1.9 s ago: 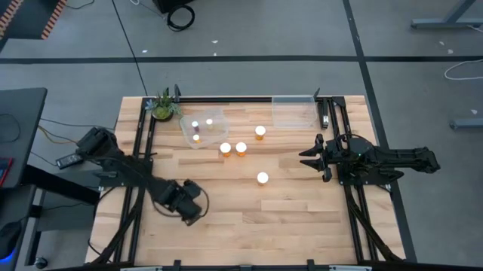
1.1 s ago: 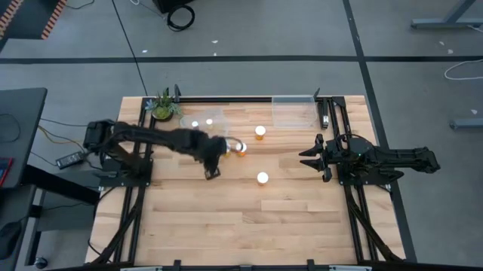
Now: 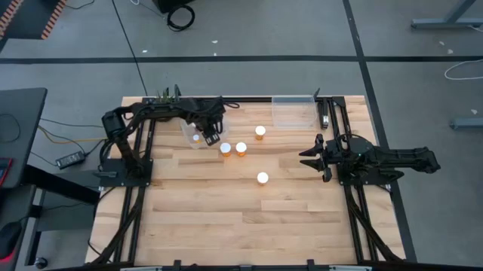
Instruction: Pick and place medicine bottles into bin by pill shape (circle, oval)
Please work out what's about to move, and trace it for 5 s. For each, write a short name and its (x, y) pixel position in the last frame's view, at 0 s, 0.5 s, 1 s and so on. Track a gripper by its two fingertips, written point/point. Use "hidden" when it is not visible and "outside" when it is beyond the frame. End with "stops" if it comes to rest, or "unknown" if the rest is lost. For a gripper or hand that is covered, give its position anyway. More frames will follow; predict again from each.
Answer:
robot's left gripper: (209, 129)/(211, 133) (209, 130)/(212, 134) (208, 129)/(212, 135) (206, 127)/(210, 134) (203, 119)/(207, 126) (206, 115)/(210, 123) (205, 121)/(207, 129) (198, 133)/(199, 141) (191, 142)/(191, 149) (187, 144)/(187, 151) (192, 154)/(191, 160)
robot's right gripper: (300, 161)/(299, 155) (300, 161)/(299, 155) (300, 161)/(299, 155) (300, 161)/(299, 155) (300, 161)/(299, 155) (300, 161)/(299, 155) (300, 161)/(299, 155) (300, 161)/(299, 154) (300, 161)/(299, 155) (300, 158)/(299, 151) (304, 148)/(304, 141)

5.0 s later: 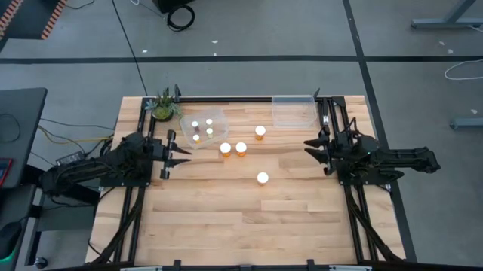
robot's right gripper: (304, 148)/(304, 141) (294, 144)/(295, 137) (281, 131)/(284, 125) (270, 126)/(273, 121) (259, 128)/(262, 120) (255, 125)/(258, 115) (256, 131)/(259, 121) (255, 134)/(257, 124) (254, 135)/(256, 125) (256, 136)/(258, 126) (256, 138)/(259, 129)

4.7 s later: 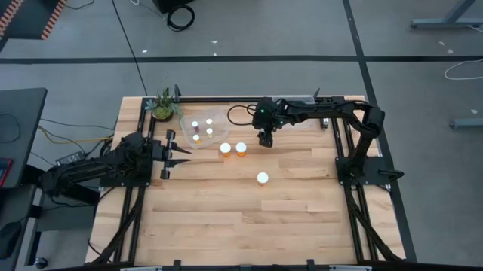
robot's right gripper: (257, 137)/(258, 127) (260, 139)/(265, 130) (272, 144)/(277, 135) (280, 139)/(283, 129) (283, 142)/(285, 132) (282, 146)/(283, 136) (278, 155)/(279, 145) (276, 155)/(277, 145) (273, 145)/(275, 135) (272, 150)/(274, 136) (270, 151)/(272, 137)

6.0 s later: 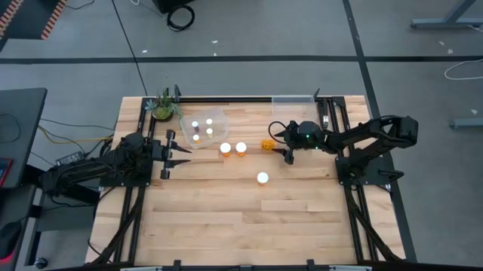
large orange pill bottle: (269, 145) (269, 145) (269, 145) (269, 145) (272, 139) (275, 127) (283, 111) (295, 104) (307, 109) (308, 116) (307, 117)
robot's right gripper: (271, 149)/(273, 136) (271, 150)/(273, 137) (270, 152)/(272, 139) (270, 151)/(272, 140) (272, 146)/(275, 137) (275, 135)/(279, 126) (282, 116)/(287, 106) (292, 110)/(298, 102) (302, 114)/(308, 106) (301, 121)/(307, 113) (301, 122)/(307, 115)

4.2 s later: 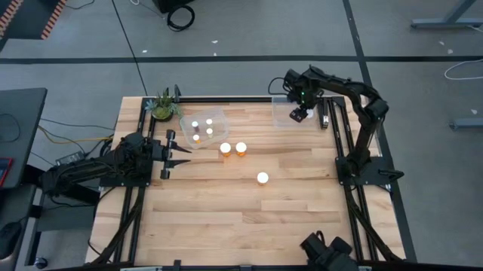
robot's right gripper: (302, 118)/(308, 111) (302, 123)/(307, 116) (300, 121)/(305, 114) (295, 118)/(300, 110) (291, 118)/(295, 108) (262, 114)/(265, 102) (240, 143)/(240, 130) (238, 155)/(236, 140) stops

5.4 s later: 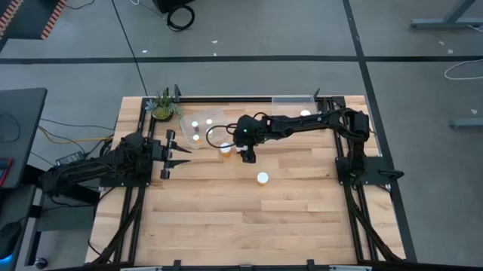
large orange pill bottle: (241, 149) (241, 149) (241, 149) (241, 149) (241, 150) (241, 148) (241, 145) hidden hidden hidden (288, 108)
robot's right gripper: (238, 154)/(238, 139) (239, 156)/(238, 141) (239, 156)/(239, 141) (239, 157)/(239, 143) (240, 158)/(240, 143) (240, 154)/(240, 143) (240, 147)/(241, 136) (249, 131)/(251, 120) (261, 112)/(265, 102) (279, 100)/(285, 91) (283, 107)/(289, 100)

